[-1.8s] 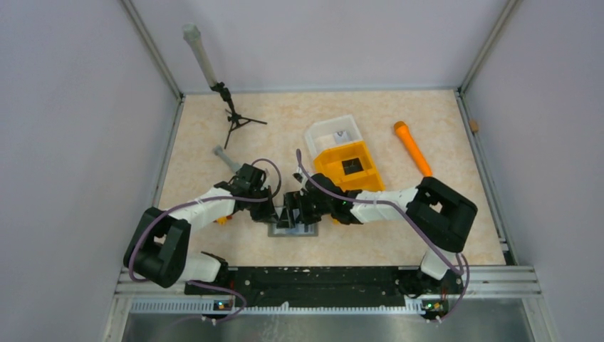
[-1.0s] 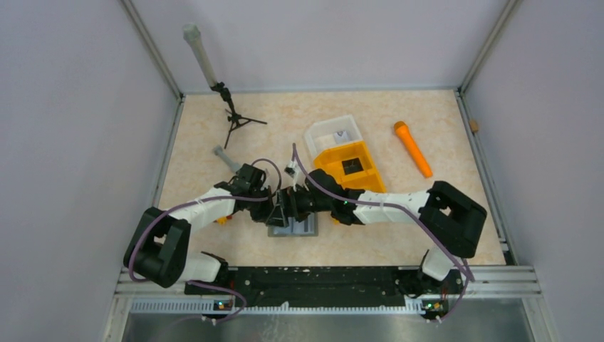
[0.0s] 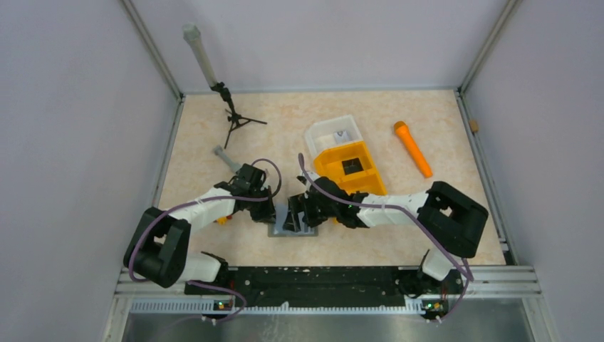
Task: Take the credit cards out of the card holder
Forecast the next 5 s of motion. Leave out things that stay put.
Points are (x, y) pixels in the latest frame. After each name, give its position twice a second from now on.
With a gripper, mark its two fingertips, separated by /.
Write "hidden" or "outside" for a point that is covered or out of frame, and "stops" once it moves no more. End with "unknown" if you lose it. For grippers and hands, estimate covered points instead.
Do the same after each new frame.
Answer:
robot's right gripper: (284, 227)/(302, 220) (273, 230)/(289, 223) (275, 231)/(285, 227) (273, 234)/(284, 229) (284, 221)/(297, 217) (296, 223)/(310, 221) (295, 225)/(308, 223) (295, 225)/(309, 223) (295, 224)/(309, 223) (290, 222)/(303, 222) (282, 219)/(293, 221)

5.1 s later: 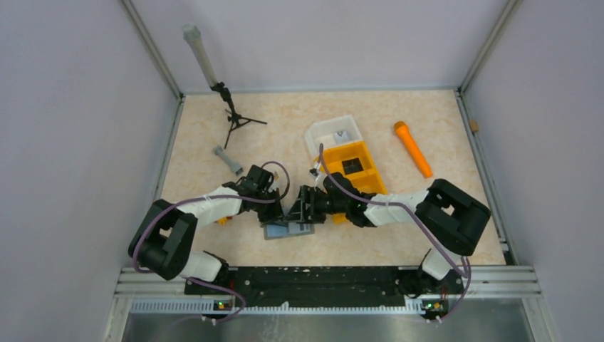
grey-blue card holder: (288, 223) (288, 223) (289, 223) (290, 223) (290, 223) (290, 222) (292, 219) (295, 210) (298, 200) (300, 196) (301, 194)
silver credit card: (299, 221) (299, 221) (297, 221) (295, 220) (293, 220) (289, 220) (284, 219) (286, 211) (289, 202) (290, 197) (292, 195)
robot's left gripper: (287, 224)/(287, 224) (287, 224)/(287, 224) (288, 224)/(288, 224) (290, 223)/(290, 223) (290, 223)/(290, 223) (289, 224)/(289, 224) (279, 222)/(279, 222) (268, 218)/(275, 216) (263, 209)/(279, 201) (276, 200)/(285, 192) (280, 193)/(282, 191)
robot's right gripper: (284, 220)/(296, 221) (295, 221)/(309, 221) (291, 224)/(305, 224) (284, 219)/(294, 218) (288, 220)/(295, 220) (297, 221)/(302, 221) (302, 219)/(303, 219) (306, 214)/(307, 214) (312, 202)/(313, 202) (315, 197)/(316, 197) (317, 196)/(317, 196)

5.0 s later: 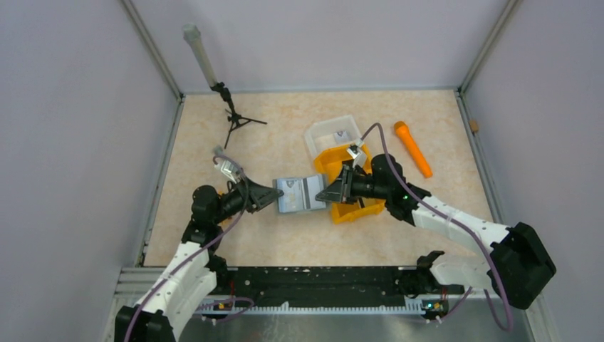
grey-blue card holder: (301, 195) (300, 202) (300, 210) (298, 219) (298, 218) (298, 211) (297, 203) stops
silver credit card: (293, 195) (292, 203) (291, 211) (290, 220) (290, 218) (291, 211) (291, 203) stops
robot's left gripper: (280, 193)/(282, 191) (282, 195)/(282, 194) (283, 199)/(283, 199) (282, 216)/(282, 216) (282, 221)/(282, 221) (282, 207)/(282, 207) (281, 200)/(281, 200) stops
robot's right gripper: (317, 196)/(318, 197) (317, 197)/(317, 197) (318, 202)/(319, 202) (314, 219)/(321, 220) (306, 217)/(316, 216) (296, 211)/(303, 211) stops

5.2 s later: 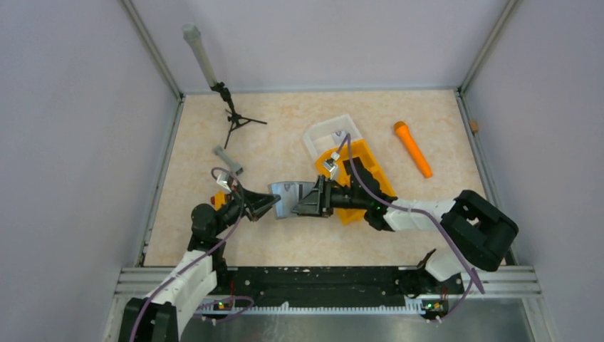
grey-blue card holder: (294, 199) (294, 199) (294, 197) (295, 195) (297, 197) (297, 200) (295, 205) (291, 213) (287, 221) stops
silver credit card: (290, 198) (290, 198) (290, 196) (290, 194) (296, 195) (302, 198) (308, 193) (315, 181) (323, 169) (343, 154) (357, 141)
robot's left gripper: (279, 196)/(279, 196) (279, 195)/(279, 195) (278, 194)/(278, 194) (278, 194)/(278, 194) (279, 195)/(279, 195) (280, 198)/(280, 198) (282, 202)/(281, 196) (281, 210)/(283, 202) (269, 211)/(280, 202) (264, 184)/(279, 172) (263, 184)/(279, 172)
robot's right gripper: (291, 209)/(297, 212) (292, 208)/(294, 210) (295, 205)/(296, 206) (297, 200)/(297, 200) (306, 199)/(306, 199) (312, 204)/(312, 204) (311, 204)/(311, 204) (311, 205)/(311, 205) (325, 182)/(325, 182) (358, 153)/(358, 153) (367, 156)/(367, 156)

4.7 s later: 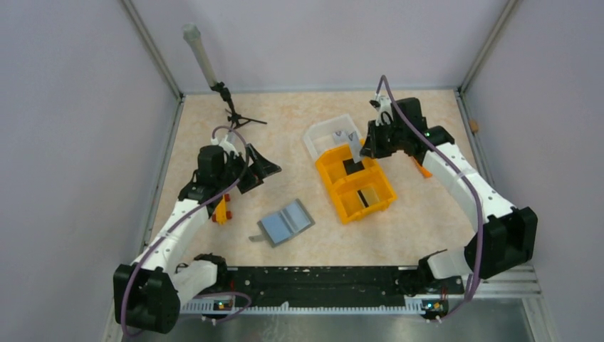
grey-blue card holder: (286, 223) (286, 223) (286, 223) (286, 223) (286, 223) (286, 223) (286, 223) (286, 223) (287, 222) (293, 219) (297, 214)
silver credit card: (355, 146) (360, 135) (351, 128) (344, 126) (340, 130) (338, 133) (339, 138) hidden (338, 138) stops
robot's left gripper: (264, 180)/(279, 168) (264, 187)/(280, 175) (266, 185)/(282, 175) (267, 178)/(284, 168) (267, 178)/(284, 169) (268, 178)/(285, 169) (268, 179)/(285, 169) (257, 213)/(275, 200) (256, 241)/(274, 224) (275, 223)/(275, 223) (276, 214)/(276, 214)
robot's right gripper: (362, 153)/(362, 153) (365, 141)/(365, 141) (355, 130)/(355, 130) (349, 131)/(349, 131) (344, 135)/(344, 135) (342, 140)/(345, 140) (342, 132)/(349, 131) (306, 184)/(318, 179) (302, 214)/(317, 209) (303, 214)/(315, 210) (304, 209)/(316, 206)

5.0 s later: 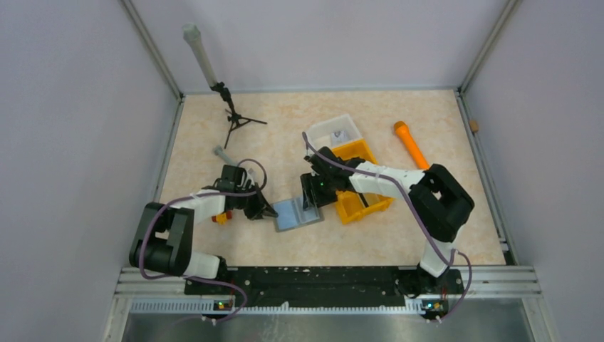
grey-blue card holder: (297, 214) (297, 212) (297, 212) (298, 211) (298, 210) (297, 209) (295, 206) (294, 206) (291, 206) (288, 206) (285, 205)
robot's right gripper: (304, 209)/(316, 206) (303, 205)/(313, 203) (301, 208)/(311, 206) (292, 211)/(301, 209) (285, 204)/(293, 201) (296, 201)/(305, 199) (304, 201)/(319, 200) (300, 205)/(317, 207) (300, 204)/(311, 206) (292, 197)/(301, 199) (294, 198)/(299, 199)

